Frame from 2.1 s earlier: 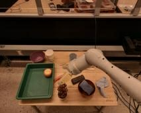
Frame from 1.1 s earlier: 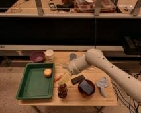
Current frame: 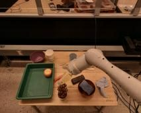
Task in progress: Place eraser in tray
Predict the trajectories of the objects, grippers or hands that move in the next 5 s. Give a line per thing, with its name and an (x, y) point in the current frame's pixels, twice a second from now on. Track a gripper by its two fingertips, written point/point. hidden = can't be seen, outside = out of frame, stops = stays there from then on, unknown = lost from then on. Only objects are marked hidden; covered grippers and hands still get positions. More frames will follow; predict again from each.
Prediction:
robot's right gripper: (63, 69)/(60, 83) (63, 64)/(63, 80) (63, 60)/(66, 77) (61, 61)/(66, 78) (68, 66)/(71, 83) (71, 67)/(73, 83) (71, 67)/(73, 83) (75, 68)/(78, 83) (76, 70)/(78, 84) (76, 71)/(78, 85) (76, 72)/(77, 86)

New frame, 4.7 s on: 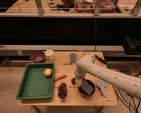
black rectangular eraser: (78, 80) (78, 80) (78, 80) (78, 80) (78, 80) (78, 80) (78, 80) (78, 80) (78, 80) (74, 75) (62, 70)
robot's right gripper: (76, 71)/(77, 86) (75, 72)/(77, 87) (75, 72)/(76, 86) (75, 69)/(76, 84) (74, 72)/(75, 86) (76, 72)/(77, 86) (76, 73)/(77, 86) (75, 74)/(77, 87) (75, 78)/(76, 84) (72, 75)/(73, 76) (60, 71)/(60, 72)

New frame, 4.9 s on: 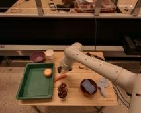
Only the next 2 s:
black rectangular eraser: (65, 69) (51, 74) (44, 79) (42, 84) (40, 88)
robot's right gripper: (62, 71)/(62, 72) (47, 73)/(48, 74) (44, 84)/(45, 84) (40, 87)/(46, 93) (33, 85)/(45, 96)

